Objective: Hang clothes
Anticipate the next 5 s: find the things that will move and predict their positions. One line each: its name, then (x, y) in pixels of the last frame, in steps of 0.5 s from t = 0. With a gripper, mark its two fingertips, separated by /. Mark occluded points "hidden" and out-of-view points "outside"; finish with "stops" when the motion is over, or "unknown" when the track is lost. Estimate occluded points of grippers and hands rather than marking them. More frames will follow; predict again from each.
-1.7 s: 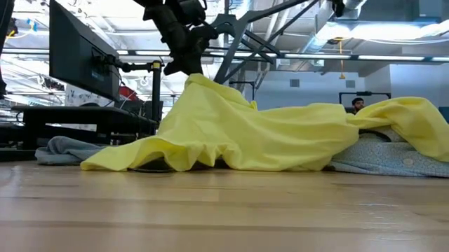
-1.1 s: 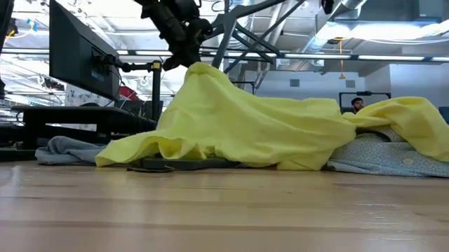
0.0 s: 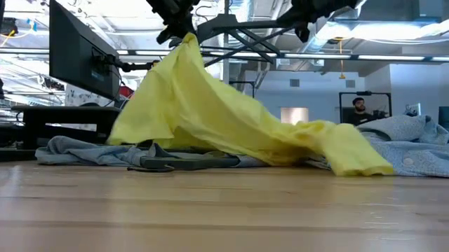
yellow t-shirt: (228, 115) (218, 113) (205, 111) (213, 134) (217, 144) stops
black clothes hanger: (230, 41) (222, 45) (209, 50) (200, 57) (202, 65) (206, 89) (205, 143) (208, 162) stops
robot's left gripper: (200, 41)/(200, 41) (194, 34)/(194, 34) (196, 28)/(196, 28) (190, 33)/(193, 31) (179, 45)/(182, 41) (182, 41)/(183, 37) (178, 43)/(180, 38) (162, 63)/(163, 59) (132, 118)/(132, 117) (139, 130)/(138, 130) (150, 135)/(150, 135)
robot's right gripper: (276, 24)/(276, 25) (273, 32)/(273, 34) (257, 41)/(257, 43) (253, 41)/(253, 43) (280, 29)/(280, 31) (297, 52)/(297, 56) (345, 69)/(348, 82) (279, 50)/(277, 57) (270, 90)/(270, 95) (275, 98)/(275, 102) (274, 97)/(274, 102)

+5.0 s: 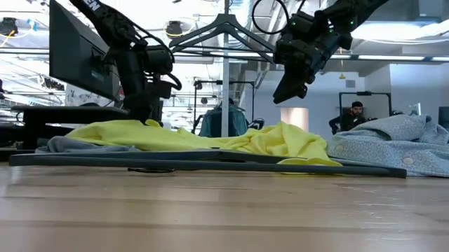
yellow t-shirt: (217, 144) (214, 134) (212, 126) (214, 125) (216, 123) (221, 120) (217, 124) (213, 129) (213, 129) (217, 129) (222, 129)
robot's left gripper: (150, 135)/(150, 135) (195, 61)/(195, 61) (200, 53)/(200, 53) (200, 53)/(200, 53) (197, 55)/(197, 55) (194, 57)/(194, 57) (197, 65)/(197, 65) (198, 64)/(198, 64) (203, 58)/(203, 58) (188, 70)/(188, 68) (185, 100)/(185, 95)
robot's right gripper: (274, 97)/(274, 102) (252, 55)/(252, 58) (227, 46)/(230, 55) (204, 57)/(208, 70) (246, 83)/(246, 83) (300, 63)/(300, 63) (233, 42)/(237, 52) (199, 54)/(206, 67) (198, 73)/(201, 80) (224, 66)/(224, 66) (233, 83)/(233, 83)

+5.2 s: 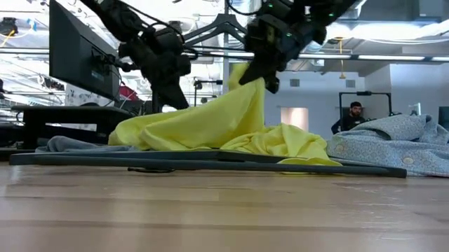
yellow t-shirt: (224, 129) (234, 131) (241, 132) (239, 130) (240, 136) (240, 139) (240, 139) (240, 139) (241, 138) stops
robot's left gripper: (187, 110)/(187, 106) (225, 118)/(226, 114) (227, 140)/(227, 139) (215, 86)/(215, 86) (187, 117)/(188, 117) (223, 84)/(227, 79) (240, 129)/(244, 126) (257, 129)/(260, 125) (259, 126)/(261, 125) (268, 96)/(268, 96) (264, 81)/(264, 81)
robot's right gripper: (242, 84)/(242, 84) (278, 96)/(278, 96) (289, 98)/(289, 98) (288, 106)/(288, 106) (295, 121)/(295, 122) (301, 87)/(295, 99) (306, 105)/(300, 115) (304, 104)/(299, 114) (308, 101)/(301, 112) (288, 105)/(287, 112) (286, 122)/(286, 125)

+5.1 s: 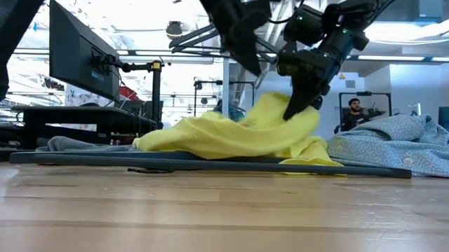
yellow t-shirt: (243, 134) (243, 134) (243, 134) (242, 133) (237, 128) (232, 123) (228, 121) (227, 128) (226, 136) stops
black clothes hanger: (212, 162) (212, 162) (212, 162) (212, 162) (212, 162) (212, 162) (210, 162) (201, 162) (192, 162) stops
robot's left gripper: (255, 71)/(255, 71) (239, 78)/(239, 78) (225, 118)/(233, 110) (212, 131)/(216, 125) (189, 116)/(189, 116) (182, 55)/(182, 55) (190, 68)/(190, 68) (185, 72)/(185, 72) (175, 100)/(175, 100) (176, 109)/(176, 109) (143, 99)/(142, 95)
robot's right gripper: (285, 119)/(286, 120) (285, 115)/(285, 115) (284, 115)/(284, 115) (284, 115)/(284, 115) (288, 117)/(288, 117) (279, 112)/(279, 112) (287, 91)/(287, 96) (323, 78)/(322, 98) (277, 146)/(284, 160) (269, 153)/(275, 170) (267, 153)/(272, 169)

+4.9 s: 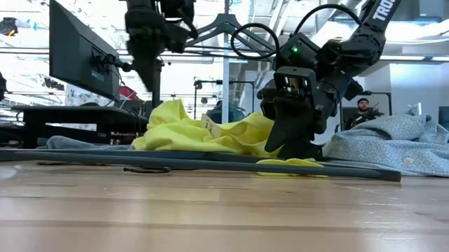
black clothes hanger: (192, 162) (191, 162) (196, 158) (192, 166) (189, 168) (189, 168) (190, 168) (190, 139) (188, 90) (186, 41) (227, 30)
robot's left gripper: (149, 90)/(148, 86) (143, 151)/(143, 147) (151, 156)/(150, 151) (147, 155)/(146, 152) (115, 117)/(115, 113) (35, 135)/(30, 132) (68, 150)/(63, 148) (78, 174)/(76, 174) (114, 123)/(113, 122) (74, 56)/(67, 46) (179, 38)/(180, 38)
robot's right gripper: (268, 153)/(274, 169) (265, 153)/(271, 168) (250, 137)/(257, 155) (245, 150)/(252, 168) (242, 143)/(250, 162) (241, 139)/(251, 166) (241, 139)/(250, 166) (241, 139)/(251, 166) (240, 124)/(247, 153) (264, 85)/(264, 107) (287, 17)/(285, 40)

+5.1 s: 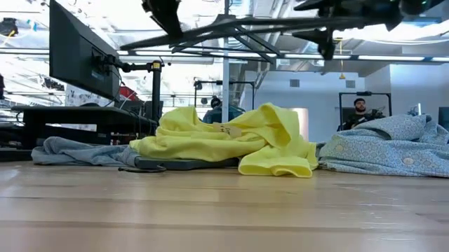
black clothes hanger: (237, 29) (239, 24) (240, 28) (242, 33) (241, 34) (240, 34) (252, 33) (266, 33) (281, 32) (283, 35) (285, 38)
robot's left gripper: (181, 40)/(183, 40) (192, 42)/(194, 42) (191, 45)/(192, 45) (190, 47)/(191, 48) (190, 48)/(191, 48) (190, 48)/(191, 48) (191, 46)/(195, 47) (192, 50)/(196, 43) (197, 93)/(200, 86) (197, 122)/(198, 120) (196, 129)/(199, 129)
robot's right gripper: (293, 13)/(291, 36) (292, 9)/(290, 30) (285, 16)/(284, 37) (283, 19)/(282, 34) (283, 22)/(283, 31) (282, 19)/(282, 29) (281, 30)/(282, 38) (299, 17)/(298, 25) outside/(321, 5) (325, 2)/(324, 9) (327, 3)/(325, 10)

